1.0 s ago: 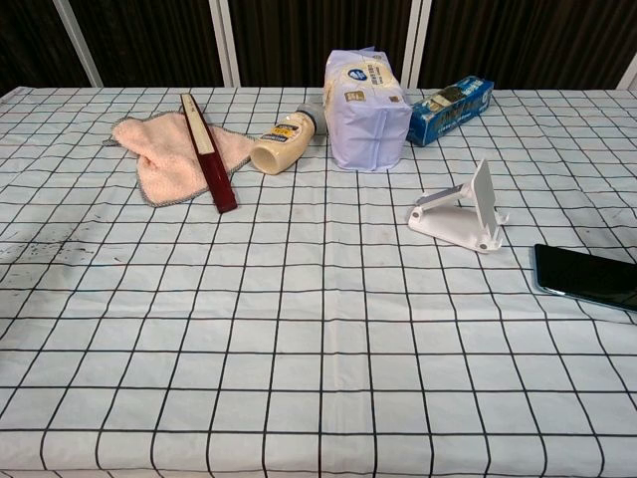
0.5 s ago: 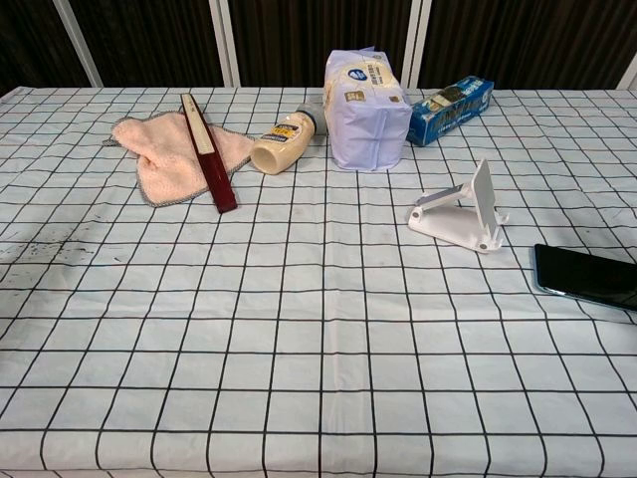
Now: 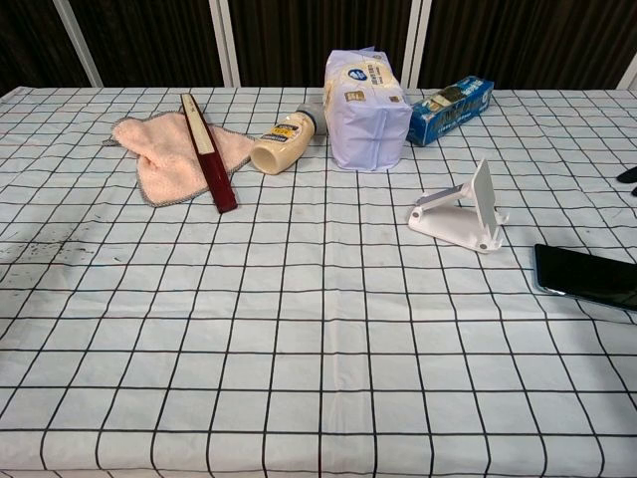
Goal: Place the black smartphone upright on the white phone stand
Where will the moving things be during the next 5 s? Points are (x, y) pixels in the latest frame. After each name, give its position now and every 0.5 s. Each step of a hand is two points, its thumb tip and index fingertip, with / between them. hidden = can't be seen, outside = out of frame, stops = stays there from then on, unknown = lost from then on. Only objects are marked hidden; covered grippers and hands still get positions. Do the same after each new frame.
black smartphone: (595, 278) (595, 278) (595, 278) (595, 278) (595, 278) (594, 277) (594, 275) (596, 278) (593, 258) (578, 202) (522, 155)
five-fingered robot hand: (635, 269)/(617, 179) (610, 311)/(572, 222) (601, 312)/(577, 241) (599, 311)/(579, 245) (601, 314)/(582, 252) (592, 305)/(578, 251) (590, 303)/(578, 249) (593, 306)/(581, 252) (592, 282)/(580, 231) (563, 206)/(563, 167) (513, 152)/(518, 121)

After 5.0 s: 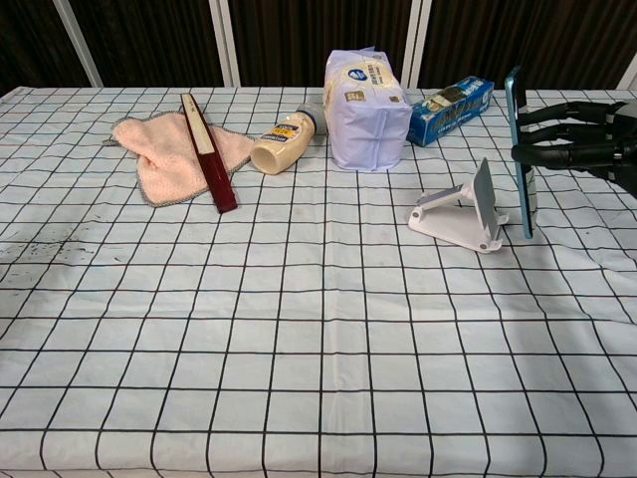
black smartphone: (522, 155) (521, 131) (520, 143) (517, 153) (516, 162) (511, 172) (506, 173) (500, 175) (495, 179) stops
five-fingered robot hand: (513, 152)/(518, 121) (510, 130)/(523, 95) (509, 143)/(523, 106) (506, 152)/(521, 117) (505, 162)/(520, 127) (501, 173)/(515, 137) (496, 176)/(508, 138) (490, 180)/(499, 140) (483, 187)/(494, 144) (479, 192)/(504, 143) (491, 182)/(540, 103)

